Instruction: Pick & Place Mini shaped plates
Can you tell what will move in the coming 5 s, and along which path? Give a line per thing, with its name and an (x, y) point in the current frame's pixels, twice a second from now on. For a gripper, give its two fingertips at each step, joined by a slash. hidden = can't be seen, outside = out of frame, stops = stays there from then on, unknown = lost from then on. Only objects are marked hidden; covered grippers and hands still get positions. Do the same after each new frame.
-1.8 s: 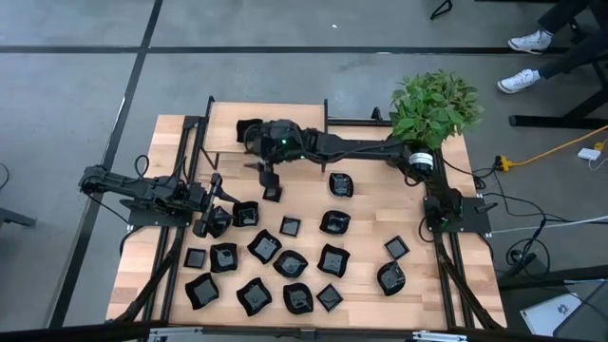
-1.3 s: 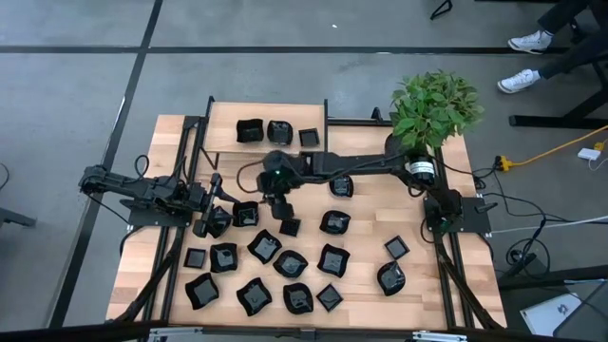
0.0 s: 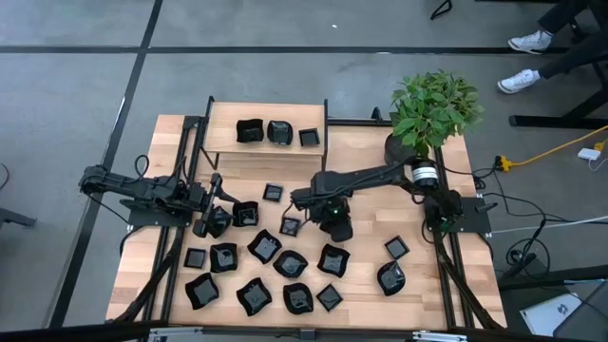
black rounded mini plate: hidden hidden (341, 185) (341, 185) (341, 185) (330, 188) (310, 188) (292, 179) (279, 155) (279, 130) (279, 132)
robot's right gripper: (344, 228)/(342, 218) (346, 215)/(345, 204) (342, 202)/(342, 191) (342, 198)/(342, 193) (341, 200)/(341, 200) (332, 201)/(332, 201) (316, 203)/(316, 203) (299, 195)/(299, 195) (287, 164)/(287, 164) (286, 142)/(286, 142) (287, 137)/(287, 136)

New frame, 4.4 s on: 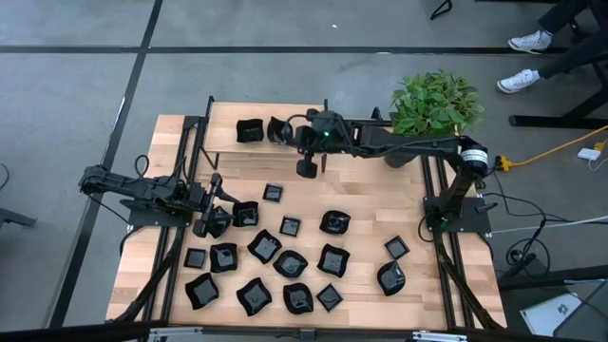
robot's right gripper: (287, 142)/(287, 142) (287, 138)/(287, 137) (284, 140)/(285, 135) (278, 169)/(279, 158) (297, 216)/(297, 203) (317, 241)/(314, 227) (332, 245)/(329, 231) (341, 238)/(339, 224) (343, 234)/(342, 227) (340, 228)/(340, 228) (329, 228)/(329, 228)

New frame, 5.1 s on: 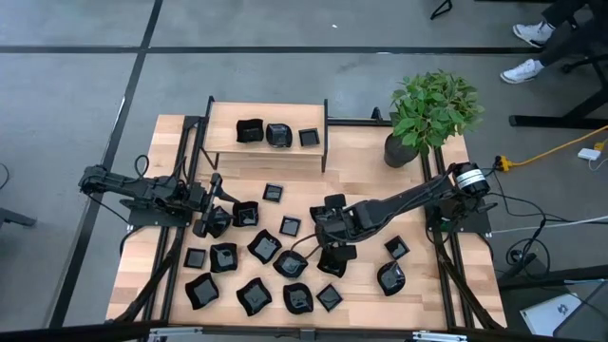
black rounded mini plate: (323, 217) (307, 210) (293, 186) (281, 167) (275, 142) (276, 133) stops
robot's right gripper: (327, 228)/(327, 227) (314, 221)/(314, 221) (300, 198)/(300, 197) (290, 178)/(290, 178) (280, 153)/(280, 152) (281, 142)/(281, 142) (284, 138)/(284, 135) (283, 149)/(283, 137) (293, 193)/(291, 181) (308, 227)/(304, 215) (330, 246)/(327, 233)

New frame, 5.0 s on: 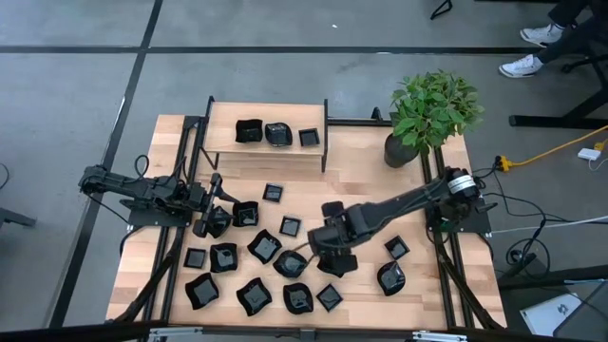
black square mini plate: (397, 248) (397, 248) (400, 244) (403, 239) (407, 235) (407, 232) (407, 230) (403, 225) (392, 216) (373, 206) (350, 197)
robot's right gripper: (330, 246)/(327, 233) (358, 248)/(360, 235) (376, 254)/(382, 242) (383, 256)/(391, 248) (383, 256)/(392, 248) (383, 257)/(392, 249) (388, 250)/(389, 249) (388, 244)/(389, 244) (374, 237)/(374, 236) (354, 228)/(355, 228) (331, 222)/(331, 222)

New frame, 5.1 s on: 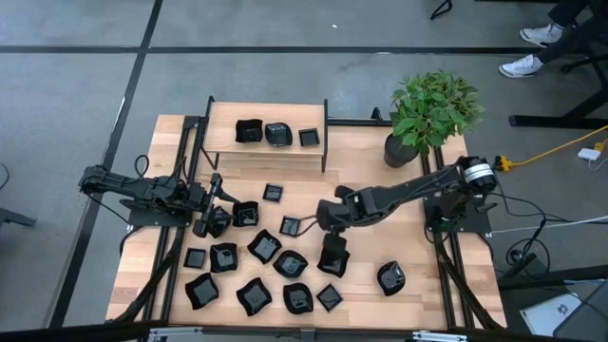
black square mini plate: (345, 195) (324, 182) (303, 169) (298, 156) (304, 145) (308, 136) stops
robot's right gripper: (325, 221)/(325, 221) (304, 210)/(304, 209) (292, 183)/(292, 183) (297, 154)/(297, 154) (308, 139)/(308, 139) (310, 135)/(311, 133) (309, 137)/(313, 128) (298, 160)/(303, 147) (292, 175)/(297, 163) (311, 218)/(315, 206) (349, 269)/(345, 255)

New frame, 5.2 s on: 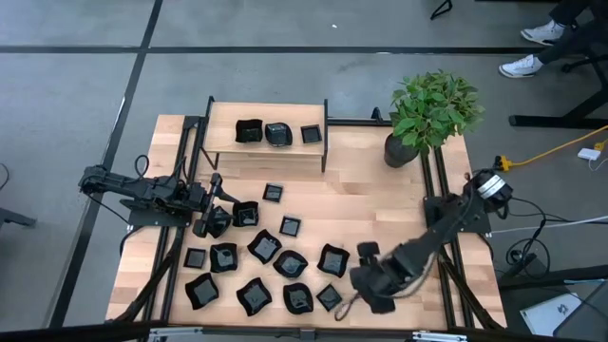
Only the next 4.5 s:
robot's right gripper: (362, 290)/(358, 276) (371, 283)/(371, 267) (368, 230)/(368, 215) (355, 199)/(358, 186) (347, 192)/(350, 179) (342, 193)/(344, 181) (342, 199)/(344, 185) (345, 194)/(348, 182) (346, 206)/(349, 196) (333, 218)/(335, 205)

